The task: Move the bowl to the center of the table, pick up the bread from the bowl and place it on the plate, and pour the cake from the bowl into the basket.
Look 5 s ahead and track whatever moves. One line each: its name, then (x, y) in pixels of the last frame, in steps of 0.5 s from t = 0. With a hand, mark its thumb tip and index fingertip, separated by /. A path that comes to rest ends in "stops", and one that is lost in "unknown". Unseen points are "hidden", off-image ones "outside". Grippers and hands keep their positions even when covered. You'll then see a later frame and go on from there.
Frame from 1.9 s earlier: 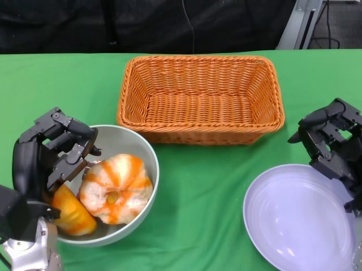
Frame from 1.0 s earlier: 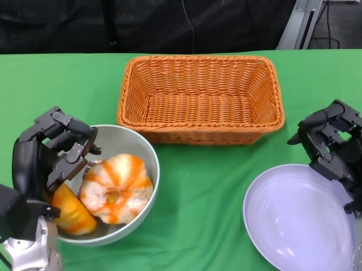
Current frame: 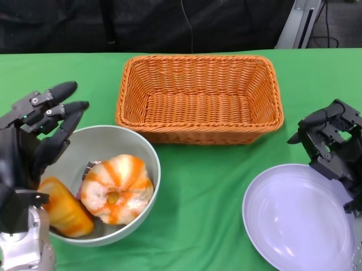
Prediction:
grey-green bowl: (93, 185) (93, 185) (93, 185) (93, 185) (93, 185) (93, 185) (93, 185) (97, 186) (106, 186) (112, 185) (126, 186)
ring-shaped bread: (117, 189) (117, 189) (117, 189) (117, 189) (117, 189) (117, 189) (117, 189) (120, 189) (130, 188) (135, 187) (149, 187)
croissant-shaped bread roll: (64, 207) (64, 207) (64, 207) (64, 207) (64, 207) (64, 207) (64, 207) (68, 209) (79, 212) (85, 211) (99, 212)
brown striped cake: (97, 172) (97, 172) (97, 172) (97, 172) (97, 172) (97, 172) (97, 172) (99, 172) (105, 173) (109, 173) (121, 174)
purple striped cake: (91, 194) (91, 194) (91, 194) (91, 194) (91, 194) (91, 194) (91, 194) (93, 194) (101, 195) (105, 194) (118, 195)
left robot hand: (81, 112)/(75, 85) (61, 113)/(38, 69) (47, 121)/(22, 85) (40, 127)/(16, 97) (38, 132)/(18, 107) (36, 137)/(20, 116) (37, 139)/(22, 118) (54, 142)/(39, 119) (68, 147)/(55, 124) (73, 146)/(61, 122) (86, 147)/(73, 124)

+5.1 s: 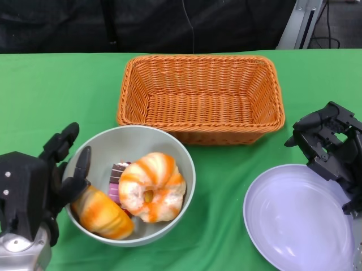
grey-green bowl: (129, 186) (148, 188) (164, 190) (174, 191) (181, 193) stops
ring-shaped bread: (152, 187) (171, 189) (185, 191) (195, 193) (202, 195) stops
croissant-shaped bread roll: (102, 212) (122, 215) (137, 217) (146, 218) (153, 219) stops
brown striped cake: (124, 174) (141, 176) (155, 177) (164, 179) (170, 179) stops
purple striped cake: (122, 195) (139, 197) (153, 199) (162, 200) (169, 200) stops
left robot hand: (89, 147)/(76, 124) (109, 152)/(97, 130) (124, 154)/(113, 132) (135, 155)/(124, 132) (143, 155)/(133, 132) (138, 151)/(128, 125) (120, 139)/(108, 108) (101, 133)/(88, 99) (89, 137)/(82, 111) (89, 141)/(90, 124) (89, 141)/(93, 128)
right robot hand: (294, 132)/(294, 126) (294, 132)/(293, 126) (294, 132)/(293, 126) (293, 133)/(292, 127) (292, 134)/(291, 128) (292, 134)/(291, 129) (292, 135)/(290, 130) (293, 136)/(291, 131) (294, 138)/(292, 131) (296, 139)/(291, 127) (291, 154)/(279, 124)

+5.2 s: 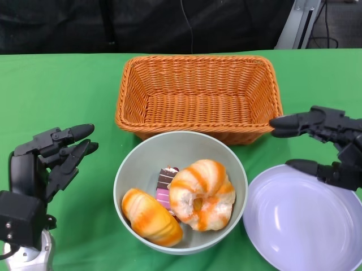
left robot hand: (88, 140)/(93, 127) (90, 140)/(94, 127) (92, 141)/(96, 128) (94, 142)/(97, 129) (96, 142)/(100, 130) (99, 143)/(103, 130) (102, 142)/(106, 130) (105, 143)/(109, 130) (107, 144)/(112, 131) (110, 144)/(115, 132) (113, 144)/(117, 132)
right robot hand: (287, 163)/(270, 123) (267, 164)/(247, 122) (254, 166)/(232, 122) (242, 168)/(218, 123) (229, 169)/(204, 128) (214, 174)/(187, 136) (213, 178)/(187, 139) (210, 184)/(184, 144) (201, 197)/(172, 158) (194, 208)/(164, 171) (195, 205)/(163, 170)

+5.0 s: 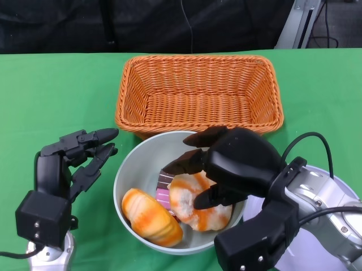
ring-shaped bread: (203, 195) (202, 195) (201, 194) (199, 192) (198, 186) (198, 182) (197, 184) (198, 186) (199, 188) (199, 188) (198, 182)
croissant-shaped bread roll: (152, 218) (152, 218) (152, 218) (152, 218) (154, 214) (156, 211) (157, 215) (158, 217) stops
right robot hand: (195, 205)/(163, 170) (199, 207)/(167, 173) (201, 206)/(167, 171) (198, 203)/(164, 167) (195, 196)/(165, 159) (194, 191)/(165, 156) (194, 194)/(163, 159) (193, 196)/(163, 164) (192, 197)/(163, 169) (192, 196)/(163, 170) (191, 190)/(163, 164)

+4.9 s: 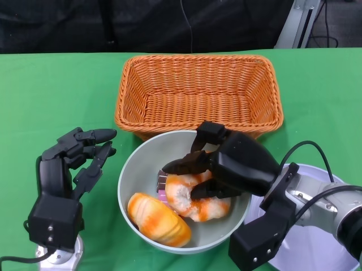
ring-shaped bread: (199, 187) (195, 164) (212, 137) (258, 135) (299, 142) (312, 179) (311, 202) (308, 209) (300, 205) (283, 202) (282, 207)
left robot hand: (111, 142)/(115, 132) (110, 142)/(114, 133) (109, 142)/(114, 133) (106, 141)/(110, 132) stops
right robot hand: (191, 195)/(163, 169) (189, 169)/(162, 143) (206, 142)/(184, 113) (250, 138)/(233, 106) (290, 145)/(278, 110) (304, 183)/(291, 148) (302, 205)/(289, 171) (299, 211)/(283, 177) (296, 205)/(277, 170) (295, 199)/(276, 163) (294, 195)/(276, 158)

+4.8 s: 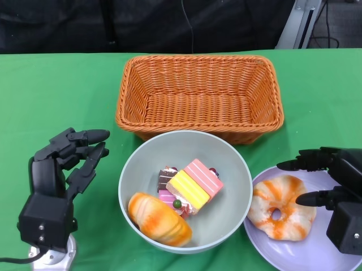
left robot hand: (105, 143)/(109, 133) (105, 143)/(109, 133) (102, 142)/(106, 133) (108, 140)/(112, 131) (112, 139)/(117, 129) (112, 139)/(117, 130) (113, 136)/(118, 127) (112, 139)/(116, 130) (109, 144)/(114, 135) stops
right robot hand: (296, 200)/(278, 165) (291, 186)/(273, 148) (277, 176)/(259, 132) (254, 188)/(230, 145) (229, 208)/(201, 167) (212, 228)/(182, 192) (206, 234)/(175, 200) (195, 234)/(164, 190) (182, 232)/(152, 178) (178, 232)/(148, 174) (176, 233)/(147, 174)

